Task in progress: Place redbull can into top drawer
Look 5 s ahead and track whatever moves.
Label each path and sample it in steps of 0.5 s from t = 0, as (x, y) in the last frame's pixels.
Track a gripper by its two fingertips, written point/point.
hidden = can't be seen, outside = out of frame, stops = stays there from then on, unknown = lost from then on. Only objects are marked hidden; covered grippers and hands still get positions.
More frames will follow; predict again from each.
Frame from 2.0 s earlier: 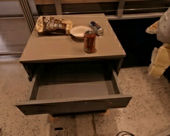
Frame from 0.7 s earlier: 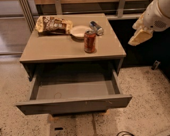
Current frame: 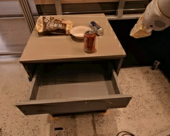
robot gripper: (131, 32)/(130, 35) (125, 30)/(124, 32) (119, 25)/(118, 28) (118, 20)/(117, 22) (116, 19)/(115, 21) (112, 18)/(111, 21) (108, 18)/(107, 21) (103, 20)/(101, 24) (101, 22)/(95, 28) (100, 24)/(92, 30) (99, 24)/(93, 31)

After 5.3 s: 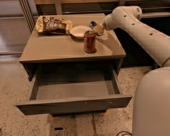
blue and silver Red Bull can: (96, 28) (96, 28) (96, 28) (96, 28) (96, 28) (96, 28) (96, 28) (97, 26) (99, 20) (98, 11) (97, 11)
robot gripper: (99, 24)/(93, 31) (99, 25)/(92, 31) (99, 25)/(92, 31) (98, 25)/(92, 32) (98, 26)/(92, 32) (98, 27)/(93, 32) (97, 27)/(93, 32) (100, 24)/(95, 29) (102, 18)/(98, 23) (102, 8)/(98, 15) (101, 8)/(97, 15)

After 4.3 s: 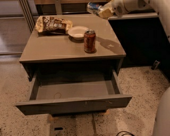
blue and silver Red Bull can: (98, 11) (97, 11) (96, 10) (95, 8) (95, 7) (96, 7) (95, 18) (93, 39) (90, 56) (87, 65) (84, 73)
robot gripper: (103, 8)/(99, 15) (101, 8)/(98, 15) (101, 5)/(97, 14) (101, 2)/(97, 12) (101, 0)/(98, 12) (102, 0)/(99, 12) (102, 11)/(100, 24) (100, 32)/(99, 44) (96, 49)/(95, 59) (92, 59)/(92, 68) (88, 66)/(89, 75)

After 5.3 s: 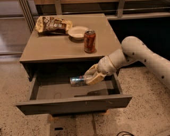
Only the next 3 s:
blue and silver Red Bull can: (81, 81) (80, 88) (80, 90) (81, 90) (82, 90) (81, 89) (81, 89)
robot gripper: (85, 74)/(86, 83) (83, 81)/(85, 90) (83, 83)/(84, 92) (84, 84)/(85, 92) stops

